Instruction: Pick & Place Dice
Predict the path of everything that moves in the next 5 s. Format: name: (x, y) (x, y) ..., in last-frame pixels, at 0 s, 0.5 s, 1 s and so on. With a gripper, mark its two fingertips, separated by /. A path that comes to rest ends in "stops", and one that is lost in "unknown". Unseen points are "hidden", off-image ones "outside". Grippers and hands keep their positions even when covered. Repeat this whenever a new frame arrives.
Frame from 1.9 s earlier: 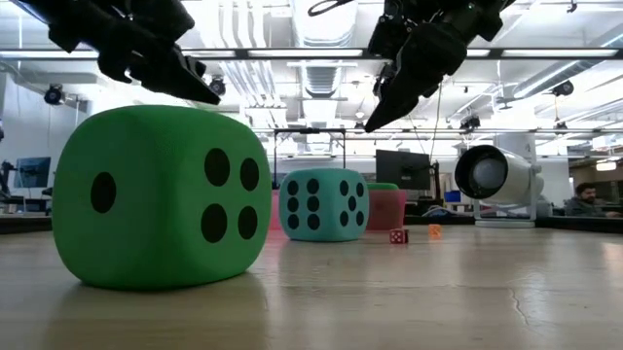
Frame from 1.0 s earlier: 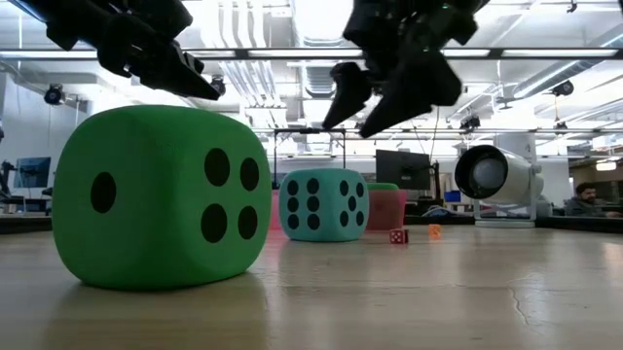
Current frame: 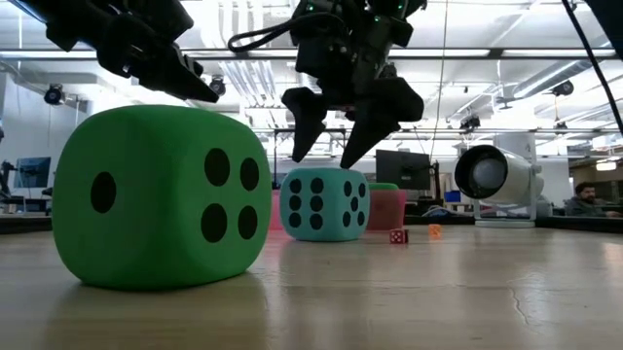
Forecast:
robot's right gripper: (344, 168)/(299, 162) (342, 151)/(294, 145) (350, 162)/(299, 156) (353, 169)/(302, 162) (345, 187)/(294, 178) (345, 176)/(295, 167) (341, 182)/(293, 174) (351, 182)/(302, 177) (357, 176)/(310, 174) (353, 169)/(307, 166) (351, 170)/(306, 164)

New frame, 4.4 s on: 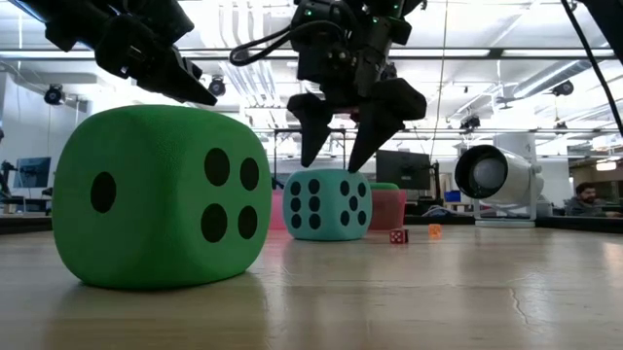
large teal foam die: (327, 204) (325, 204) (323, 204) (321, 204) (316, 205) (318, 205) (319, 204) (318, 193) (319, 169) (323, 143) (337, 129)
robot's right gripper: (352, 169)/(307, 166) (352, 168)/(306, 164) (350, 179)/(305, 172) (345, 168)/(301, 162) (342, 182)/(299, 178) (339, 193)/(298, 193) (344, 218)/(302, 217) (340, 217)/(301, 217) (338, 211)/(304, 212) (335, 155)/(310, 155) (335, 140)/(328, 140)

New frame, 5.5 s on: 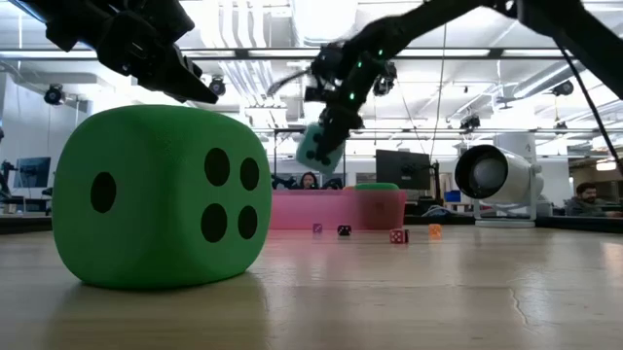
large teal foam die: (320, 148) (322, 175) (322, 189) (324, 188) (325, 188) (325, 188) (325, 188) (325, 188) (326, 188) (327, 189) (325, 193)
robot's left gripper: (217, 101)/(217, 100) (217, 101)/(216, 100) (217, 101)/(216, 101) (224, 104)/(224, 104) (234, 116)/(234, 115) (239, 104)/(239, 104) stops
robot's right gripper: (318, 158)/(315, 155) (319, 185)/(317, 180) (321, 197)/(319, 194) stops

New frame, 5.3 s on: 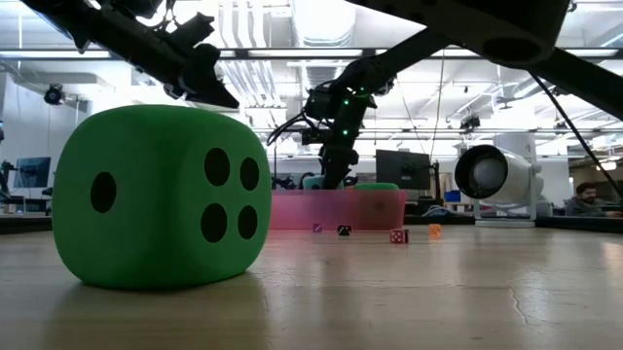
robot's left gripper: (238, 105)/(239, 105) (238, 105)/(239, 105) (239, 105)/(239, 105) (239, 105)/(239, 105) (239, 105)/(239, 105) (238, 105)/(239, 105) (238, 105)/(239, 105) (238, 106)/(238, 106) (237, 108)/(237, 108) (238, 107)/(238, 107) (264, 131)/(264, 131)

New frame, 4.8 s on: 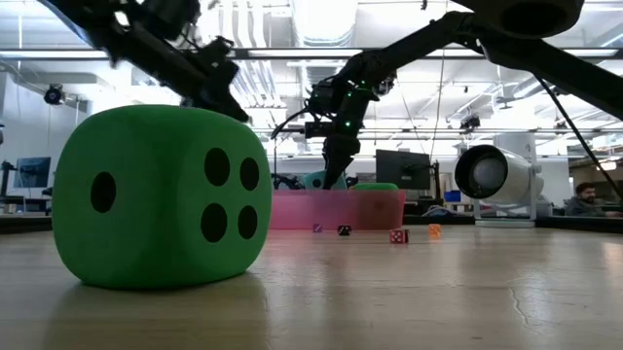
large teal foam die: (325, 193) (325, 193) (325, 193) (325, 193) (327, 194) (327, 194) (326, 195) (327, 196) (325, 189) (323, 177) (325, 175)
robot's left gripper: (249, 120)/(249, 120) (289, 141)/(289, 141) (315, 155)/(316, 155) (313, 168)/(313, 168) (326, 166)/(326, 166) (324, 172)/(324, 172) (320, 179)/(320, 178) (312, 185)/(312, 185) (306, 170)/(307, 170) (302, 166)/(302, 166) (309, 160)/(309, 160)
robot's right gripper: (327, 187)/(324, 186) (326, 187)/(324, 186) (326, 187)/(324, 186) (326, 187)/(324, 186) (326, 187)/(323, 186) (326, 186)/(323, 185) (326, 185)/(322, 183) (325, 187)/(322, 185) (324, 184)/(320, 182) (322, 169)/(319, 167) (322, 170)/(320, 168)

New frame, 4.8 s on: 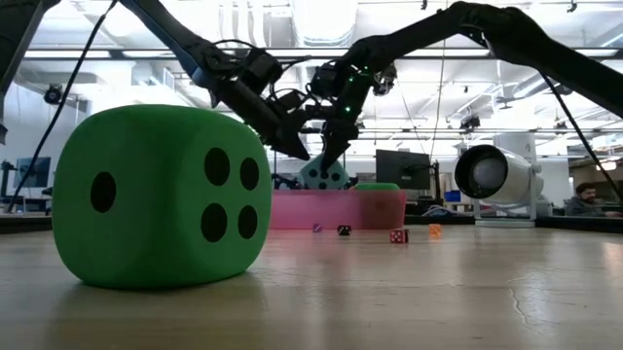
large teal foam die: (324, 176) (325, 172) (323, 173) (323, 190) (324, 200) (324, 200) (325, 203) stops
robot's left gripper: (309, 158)/(309, 158) (305, 167)/(306, 167) (305, 149)/(305, 148) (310, 162)/(310, 162) (308, 164)/(308, 164) (290, 138)/(290, 138) (256, 103)/(256, 103) (245, 92)/(246, 92) (243, 97)/(243, 97) (243, 99)/(243, 99) (251, 85)/(251, 85)
robot's right gripper: (322, 169)/(320, 168) (320, 165)/(316, 166) (320, 164)/(316, 164) (320, 164)/(317, 165) (320, 164)/(317, 164) (321, 157)/(317, 160) (336, 173)/(330, 179) (336, 166)/(330, 171) (344, 121)/(333, 130) (370, 109)/(349, 120) (393, 97)/(368, 106)

